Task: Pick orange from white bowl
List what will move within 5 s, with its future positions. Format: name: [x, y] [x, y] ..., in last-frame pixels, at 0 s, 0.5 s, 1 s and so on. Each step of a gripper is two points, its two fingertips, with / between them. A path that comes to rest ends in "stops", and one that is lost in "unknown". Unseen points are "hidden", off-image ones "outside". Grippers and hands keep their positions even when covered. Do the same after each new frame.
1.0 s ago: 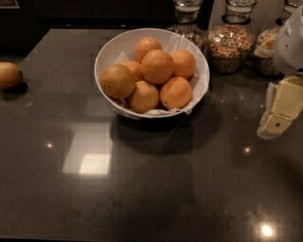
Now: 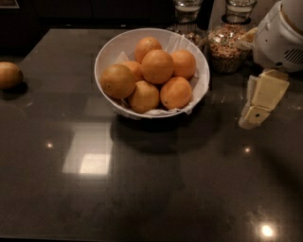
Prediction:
robot gripper: [244, 126]/[238, 44] [220, 112]/[212, 33] [207, 103]/[198, 29] [200, 102]/[194, 30] [189, 96]/[189, 28] [182, 91]/[185, 26] [177, 91]/[180, 27] [170, 93]/[174, 30] [153, 97]/[158, 37] [151, 94]/[157, 33] [152, 84]/[158, 31]

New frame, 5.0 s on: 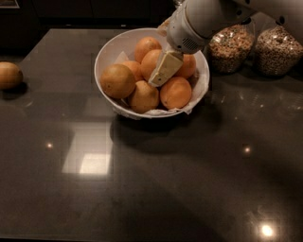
robot gripper: [152, 84]/[158, 31] [152, 81]/[157, 36] [153, 78]/[158, 39] [153, 76]/[157, 42] [152, 82]/[157, 43] [151, 86]/[153, 49] [149, 87]/[151, 51] [148, 85]/[151, 52] [148, 84]/[151, 52] [149, 83]/[152, 51] [152, 82]/[153, 48]

